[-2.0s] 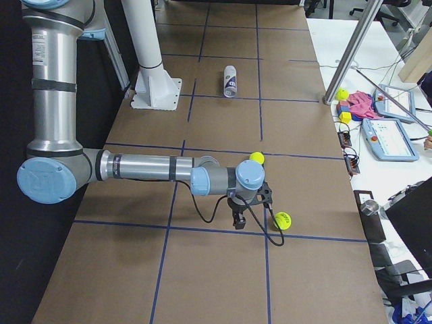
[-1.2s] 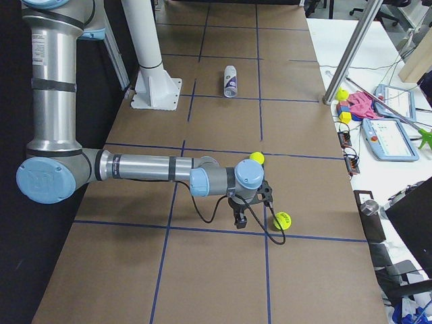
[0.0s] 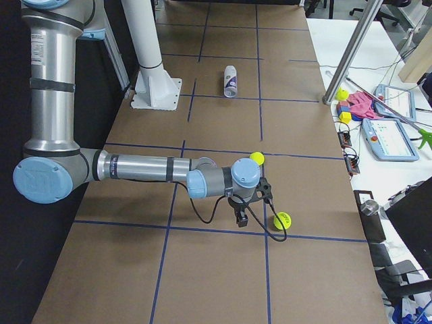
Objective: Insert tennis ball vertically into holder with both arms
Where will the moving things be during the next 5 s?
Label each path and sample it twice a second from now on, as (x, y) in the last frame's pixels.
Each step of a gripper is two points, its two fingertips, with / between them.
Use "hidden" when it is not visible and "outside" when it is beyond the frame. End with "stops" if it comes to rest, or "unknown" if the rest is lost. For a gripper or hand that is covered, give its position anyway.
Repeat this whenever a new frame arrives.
robot's left gripper: (237, 0)/(234, 3) (240, 14)/(233, 16) (243, 23)/(232, 23) (245, 32)/(232, 32) (241, 52)/(227, 54) (236, 68)/(221, 71) (239, 74)/(224, 78) (238, 81)/(224, 83) (236, 83)/(222, 86) (235, 85)/(221, 89) (237, 87)/(223, 91)
robot's right gripper: (233, 200)/(239, 221) (231, 200)/(238, 222) (229, 200)/(236, 221) (227, 197)/(234, 219) (227, 193)/(233, 214) stops

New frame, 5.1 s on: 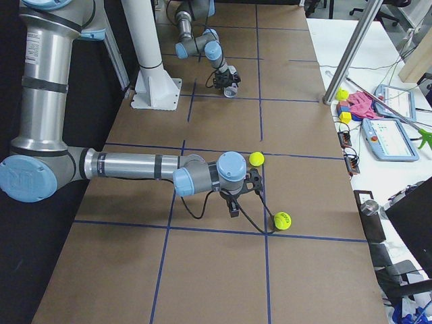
tennis ball can: (230, 82) (230, 82) (230, 81) (231, 81) (231, 78) (231, 75) (231, 72) (230, 77) (229, 80) stops
robot's left gripper: (237, 87)/(223, 91) (238, 87)/(224, 91) (238, 88)/(224, 91) (237, 88)/(226, 91) (239, 81)/(228, 85) (240, 74)/(229, 80) (239, 68)/(227, 73) (238, 70)/(226, 74) (238, 75)/(227, 78) stops
robot's right gripper: (227, 189)/(232, 211) (228, 189)/(233, 210) (228, 188)/(233, 210) (228, 188)/(233, 210) (228, 188)/(234, 209) (235, 175)/(238, 196) (249, 147)/(250, 167) (255, 137)/(255, 155) (256, 134)/(257, 151) (255, 138)/(256, 154) (254, 145)/(254, 160)

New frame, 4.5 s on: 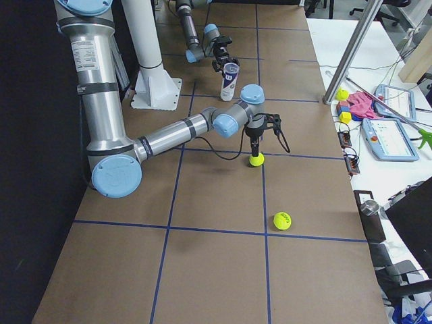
yellow tennis ball: (257, 159) (257, 159) (257, 159) (258, 159) (260, 151) (264, 126) (259, 101) (247, 74) (238, 63) (233, 59) (232, 60)
robot's right gripper: (255, 139)/(256, 155) (254, 145)/(255, 160) (254, 152)/(255, 166) (251, 155)/(252, 168) (257, 152)/(259, 161) (263, 126)/(264, 136) (256, 95)/(255, 106) (245, 70)/(243, 80) (235, 57)/(233, 67) (227, 56)/(225, 66) (225, 56)/(224, 66)

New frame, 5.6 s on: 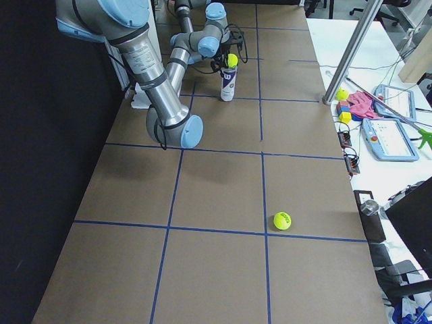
yellow tennis ball with logo: (282, 221) (282, 221) (282, 221) (282, 221) (282, 221) (282, 221) (282, 221) (282, 221) (285, 211) (287, 201) (283, 176)
robot's right gripper: (228, 58)/(227, 67) (229, 55)/(227, 69) (241, 65)/(238, 80) (257, 101)/(257, 116) (272, 159)/(275, 175) (281, 197)/(287, 214) (281, 205)/(287, 222) (278, 211)/(285, 228) (277, 213)/(284, 228) (277, 216)/(282, 227) (285, 176)/(289, 187)

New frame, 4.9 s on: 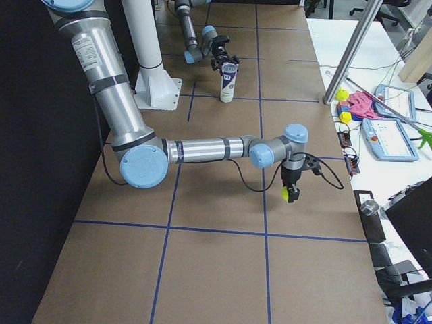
yellow tennis ball with logo: (290, 193) (262, 119) (245, 81) (234, 62) (231, 61) hidden hidden hidden hidden hidden hidden
robot's left gripper: (237, 72)/(223, 76) (237, 73)/(223, 76) (237, 73)/(222, 76) (236, 72)/(222, 75) (235, 70)/(221, 73) (234, 68)/(220, 71) (234, 67)/(219, 70) (233, 66)/(219, 69) (231, 58)/(217, 61) (241, 51)/(227, 55) (262, 47)/(251, 55)
robot's right gripper: (285, 191)/(290, 202) (263, 115)/(263, 126) (240, 69)/(237, 79) (234, 59)/(230, 69) (230, 58)/(227, 67) (229, 59)/(226, 68) (231, 60)/(228, 69) (231, 56)/(227, 69) (239, 55)/(235, 68) (256, 77)/(253, 92) (268, 116)/(270, 131)

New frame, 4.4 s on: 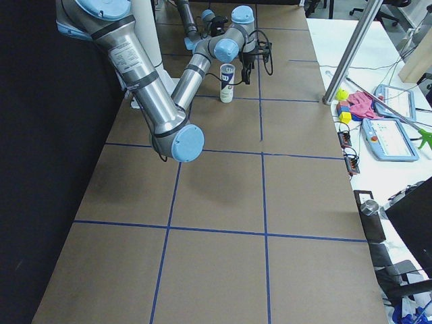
robot's left gripper: (237, 52)/(222, 56) (257, 48)/(245, 55) (274, 38)/(265, 48) (276, 19)/(270, 29) (266, 3)/(265, 11) (252, 2)/(252, 7) outside/(245, 4) outside/(239, 3) stops
robot's right gripper: (252, 70)/(248, 84) (265, 106)/(265, 121) (279, 138)/(283, 155) (277, 158)/(281, 177) (260, 184)/(265, 205) (257, 196)/(261, 218) (253, 199)/(256, 222) (241, 200)/(244, 223) (238, 202)/(240, 225) (237, 202)/(239, 225) (233, 204)/(235, 227)

